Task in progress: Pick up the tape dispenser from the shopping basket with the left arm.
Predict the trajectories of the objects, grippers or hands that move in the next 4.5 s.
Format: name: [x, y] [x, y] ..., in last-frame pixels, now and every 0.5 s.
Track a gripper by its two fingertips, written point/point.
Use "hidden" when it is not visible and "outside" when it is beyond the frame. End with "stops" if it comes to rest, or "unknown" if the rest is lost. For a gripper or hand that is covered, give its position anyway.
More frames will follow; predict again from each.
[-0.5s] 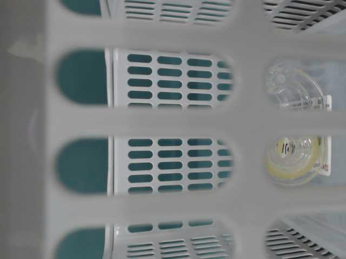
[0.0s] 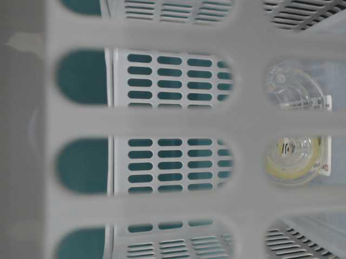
clear tape dispenser with yellowish tape: [291, 124] [291, 124] [291, 124] [293, 124] [251, 123] [67, 116] [37, 118] [47, 122] stops
black robot gripper: outside outside [201, 175]/[190, 154] [250, 169]/[236, 150] [269, 158]/[251, 145] [84, 144]/[66, 145] [44, 148]/[33, 140] [58, 162]/[43, 148] stops

